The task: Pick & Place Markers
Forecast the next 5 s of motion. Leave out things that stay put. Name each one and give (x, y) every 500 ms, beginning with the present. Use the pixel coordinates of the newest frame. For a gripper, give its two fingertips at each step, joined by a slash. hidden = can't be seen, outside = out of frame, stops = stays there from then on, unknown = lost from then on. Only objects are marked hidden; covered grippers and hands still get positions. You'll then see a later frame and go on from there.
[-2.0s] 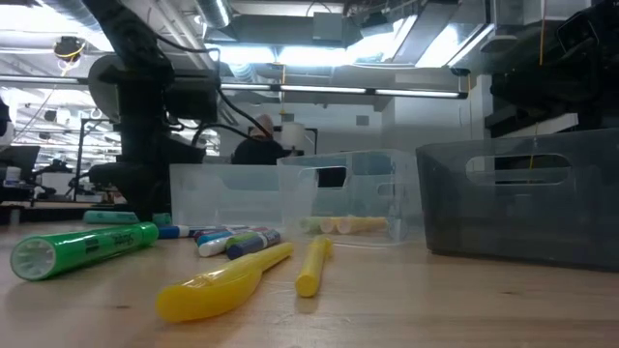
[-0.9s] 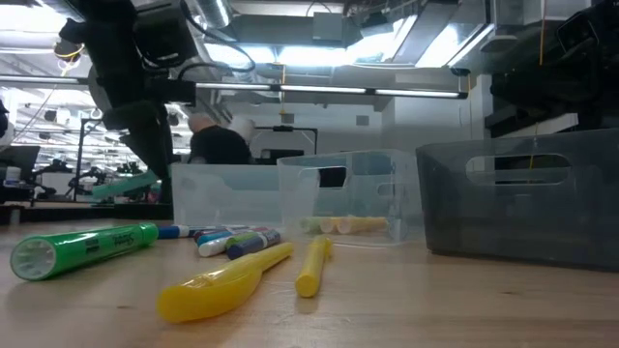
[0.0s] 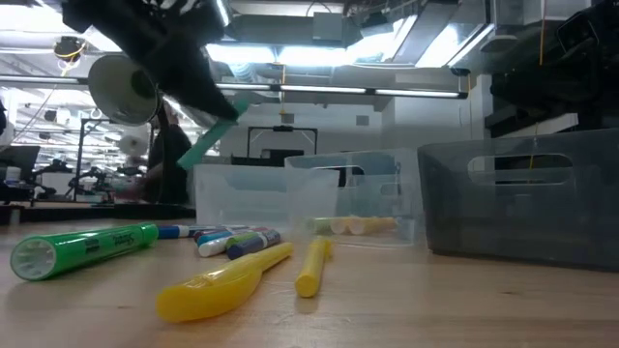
teal highlighter: (214, 133) (245, 94) (269, 32) (277, 8) (303, 2) (369, 29) (390, 78) (379, 105) (367, 131) (359, 146) (362, 146)
robot's left gripper: (237, 120)/(237, 119) (263, 75)/(263, 73) (282, 3)/outside outside outside outside (402, 59)/(407, 56) (395, 88)/(400, 84) (393, 103)/(395, 97) (378, 130)/(381, 126) (381, 128)/(384, 122)

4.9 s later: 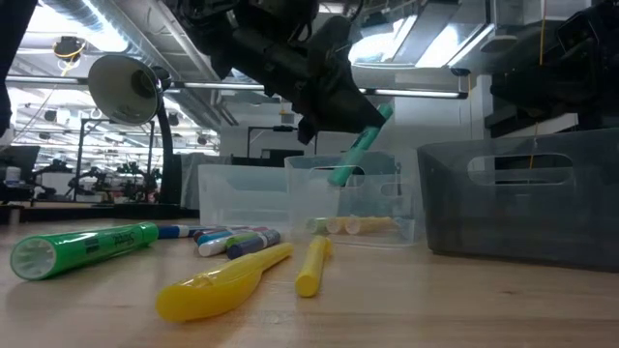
teal highlighter: (361, 145) (367, 151) (375, 210) stops
green Sharpie highlighter: (85, 249) (85, 249) (85, 249) (85, 249) (85, 249) (85, 249) (85, 249) (85, 249) (85, 249) (85, 249) (108, 249)
robot's left gripper: (380, 130)/(383, 124) (377, 134)/(383, 126) (375, 137)/(381, 130) (365, 115)/(364, 105) (321, 94)/(311, 78) (222, 208)/(211, 213) (153, 178)/(129, 185) (151, 175)/(114, 189) (117, 213)/(54, 236) (143, 206)/(86, 233) (153, 235)/(94, 259)

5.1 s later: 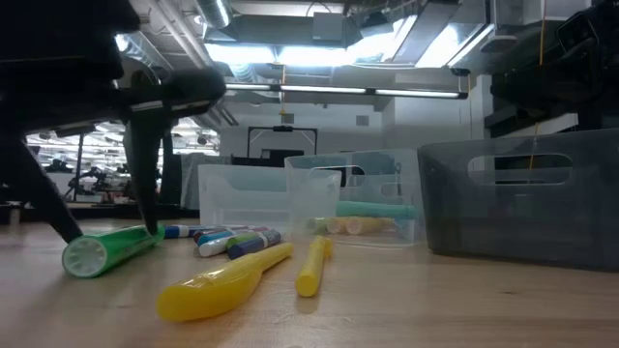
green Sharpie highlighter: (113, 248) (136, 253) (133, 230) (268, 116) (404, 3) (418, 2) (425, 11) (404, 54) (387, 95) (383, 121) (381, 140)
robot's left gripper: (153, 238)/(94, 261) (135, 252)/(116, 259) (136, 239)/(112, 245) (330, 52)/(315, 51) outside outside outside (415, 54)/(419, 51) (387, 96)/(390, 93) (386, 121)/(390, 117) (384, 145)/(389, 141)

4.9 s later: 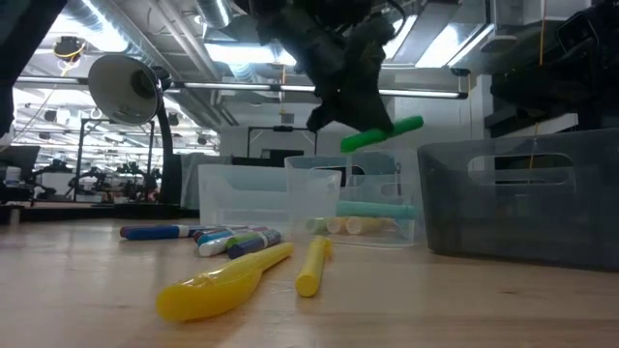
green Sharpie highlighter: (382, 134) (378, 163) (372, 180) (368, 192) (368, 210) (365, 215) (362, 218) stops
robot's left gripper: (384, 137)/(388, 133) (388, 165)/(392, 161) (382, 182)/(387, 178) (374, 188)/(378, 185) (378, 187)/(388, 178) (391, 111)/(395, 102) (320, 80)/(316, 68) (199, 137)/(188, 132) (176, 186)/(175, 194) (186, 222)/(189, 227) (196, 194)/(201, 197)

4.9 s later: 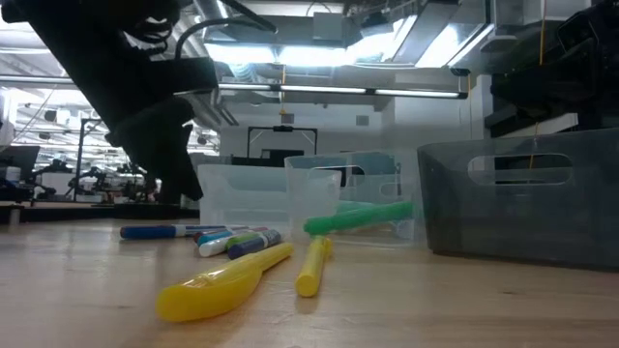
maroon marker: (180, 231) (180, 231) (177, 230) (177, 230) (168, 230) (157, 224) (172, 198) (202, 158) (232, 118) (256, 82) (270, 89)
robot's left gripper: (196, 194)/(200, 198) (193, 205)/(199, 209) (180, 236)/(185, 240) (178, 238)/(181, 240) (174, 238)/(175, 239) (165, 227)/(166, 227) (176, 206)/(177, 207) (213, 157)/(213, 157) (235, 121)/(236, 121) (260, 81)/(261, 80) (284, 87)/(285, 87)

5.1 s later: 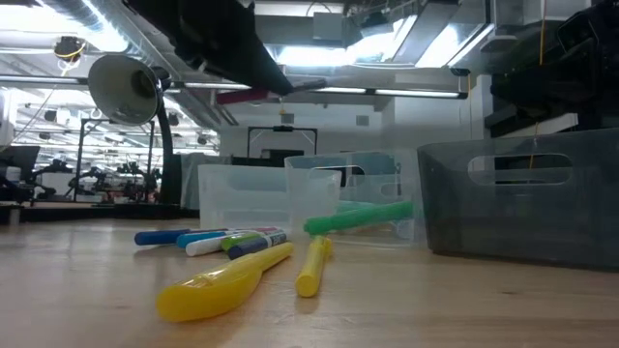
maroon marker: (272, 92) (285, 102) (294, 116) (297, 133) (284, 153) (272, 163) (265, 208) (264, 223) stops
robot's left gripper: (286, 91)/(288, 91) (293, 102)/(295, 102) (297, 118)/(299, 119) (299, 133)/(300, 134) (286, 157)/(287, 158) (271, 168)/(272, 169) (270, 166)/(273, 169) (282, 158)/(285, 160) (292, 131)/(294, 132) (227, 121)/(222, 116) (148, 170)/(142, 166)

